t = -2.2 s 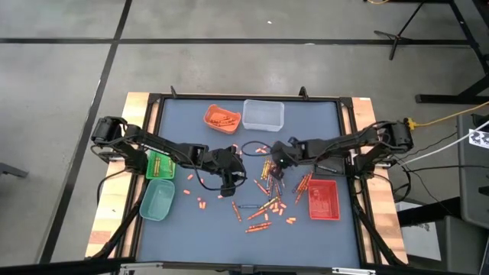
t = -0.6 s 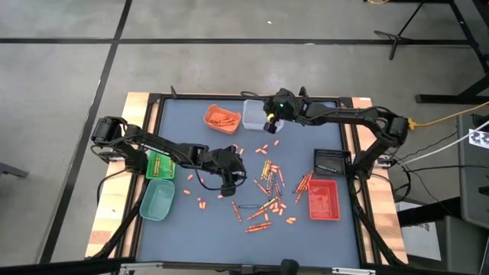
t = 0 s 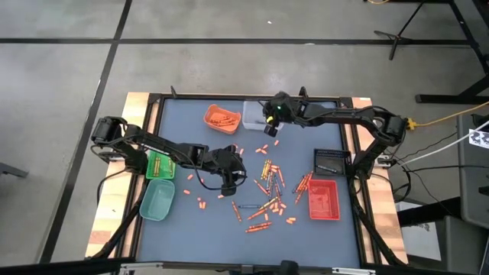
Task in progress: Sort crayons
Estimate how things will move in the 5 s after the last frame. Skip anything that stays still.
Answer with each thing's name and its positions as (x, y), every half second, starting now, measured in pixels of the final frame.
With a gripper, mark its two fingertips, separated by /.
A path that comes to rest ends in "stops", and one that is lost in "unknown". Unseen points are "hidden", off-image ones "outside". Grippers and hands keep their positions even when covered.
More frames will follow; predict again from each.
blue crayon: (249, 206) (249, 206) (249, 206) (249, 206) (249, 206) (250, 206) (253, 197) (259, 168) (262, 127) (260, 112) (256, 119)
robot's left gripper: (247, 172)/(247, 177) (245, 192)/(244, 197) (247, 208)/(246, 213) (246, 205)/(245, 210) (246, 204)/(245, 208) (246, 205)/(246, 206) (249, 199)/(249, 199) (258, 166)/(258, 166) (259, 126)/(259, 126) (256, 112)/(256, 112) (255, 111)/(256, 114)
robot's right gripper: (265, 116)/(267, 110) (268, 120)/(270, 114) (266, 122)/(268, 117) (266, 123)/(268, 117) (268, 122)/(270, 117) (282, 132)/(283, 126) (288, 152)/(288, 146) (289, 165)/(288, 158) (288, 167)/(288, 160) (287, 165)/(287, 158) (277, 166)/(276, 159)

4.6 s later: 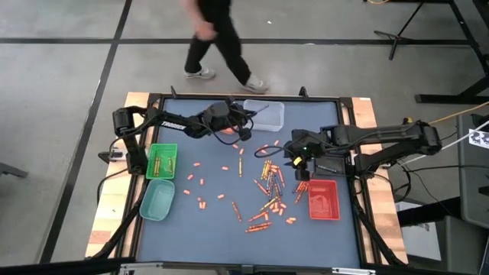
blue crayon: (260, 111) (255, 121) (255, 119) (254, 117) stops
dark gray crayon: (271, 188) (271, 188) (271, 188) (271, 188) (271, 188) (271, 188) (271, 188) (272, 188) (272, 188) (273, 186) (277, 180)
yellow crayon: (241, 167) (241, 167) (241, 167) (241, 167) (241, 167) (241, 167) (241, 167) (241, 167) (239, 167) (229, 167) (229, 167)
yellow crayon: (264, 170) (264, 170) hidden hidden hidden hidden hidden hidden (249, 171) (231, 172) (231, 172)
yellow crayon: (267, 170) (267, 170) hidden hidden hidden hidden hidden hidden (252, 171) (234, 173) (234, 173)
orange crayon: (261, 187) (261, 187) (261, 187) (261, 188) (261, 188) (261, 189) (256, 192) (248, 196) (242, 199) (234, 203) (233, 205)
orange crayon: (269, 180) (269, 180) hidden hidden hidden hidden hidden hidden (252, 178) (230, 183) (228, 184)
red-orange crayon: (281, 177) (281, 177) hidden hidden hidden hidden hidden hidden (290, 175) (296, 174) (296, 174)
robot's right gripper: (284, 165)/(284, 158) (276, 167)/(275, 160) (276, 173)/(273, 167) (268, 181)/(265, 175) (269, 185)/(265, 180) (268, 185)/(264, 180) (269, 185)/(264, 181) (269, 186)/(264, 182) (267, 185)/(267, 184) (268, 182)/(267, 181) (283, 177)/(282, 177)

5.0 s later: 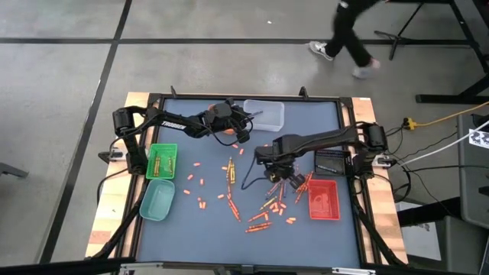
robot's left gripper: (252, 115)/(254, 118) (251, 116)/(253, 119) (251, 116)/(253, 119) (252, 116)/(253, 119) (251, 116)/(253, 119) (255, 124)/(256, 127) (259, 145)/(260, 148) (250, 166)/(251, 169) (242, 179)/(244, 181) (235, 176)/(237, 177) (234, 174)/(236, 175)
robot's right gripper: (283, 177)/(282, 177) (296, 172)/(296, 171) (314, 159)/(313, 158) (320, 158)/(321, 157) (329, 158)/(330, 157) (328, 159)/(330, 154) stops

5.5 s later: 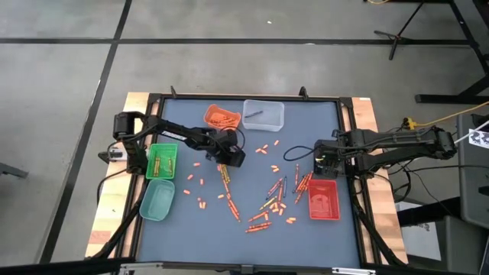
yellow crayon: (219, 162) (219, 162) (219, 162) (219, 162) (219, 163) (218, 164) (217, 161) (190, 160) (171, 161) stops
robot's left gripper: (234, 165)/(236, 166) (229, 162)/(232, 162) (218, 157)/(221, 158) (218, 161)/(221, 161) (219, 162)/(222, 162) (219, 161)/(220, 161) (220, 158)/(220, 158) (200, 151)/(200, 151) (170, 155)/(170, 155) (168, 153)/(170, 154) (168, 151)/(172, 152)
robot's right gripper: (325, 159)/(327, 154) (325, 159)/(326, 154) (321, 159)/(322, 153) (317, 159)/(318, 153) (316, 159)/(317, 153) (315, 159)/(317, 153) (315, 159)/(317, 153) (314, 158)/(316, 153) (305, 157)/(307, 152) (301, 159)/(302, 153) (301, 159)/(302, 153)

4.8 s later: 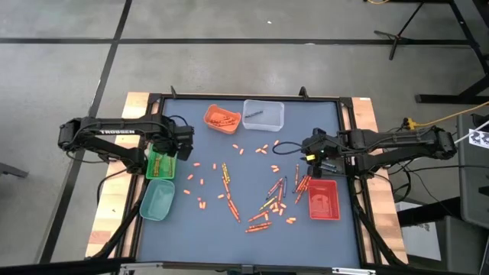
robot's left gripper: (167, 152)/(171, 153) (170, 150)/(174, 152) (180, 149)/(184, 150) (195, 143)/(198, 144) (203, 140)/(206, 142) (220, 155)/(222, 158) (240, 189)/(240, 193) (240, 209)/(240, 213) (237, 211)/(236, 215) (233, 212)/(232, 216) (233, 212)/(233, 212)
robot's right gripper: (301, 159)/(302, 153) (300, 161)/(301, 156) (297, 163)/(297, 156) (292, 168)/(291, 162) (286, 172)/(284, 166) (282, 176)/(281, 170) stops

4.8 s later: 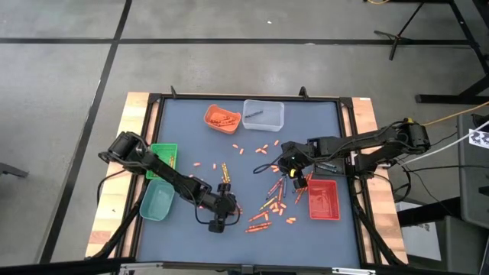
orange crayon: (235, 208) (234, 205) (212, 196) hidden hidden hidden hidden (153, 204) stops
robot's left gripper: (233, 211)/(233, 214) (233, 211)/(233, 211) (212, 201)/(212, 201) (173, 202)/(173, 203) (162, 202)/(162, 202) (164, 195)/(168, 198) (181, 186)/(185, 189) (213, 174)/(215, 178) (238, 185)/(238, 190) (236, 198)/(234, 202) (234, 199)/(233, 203)

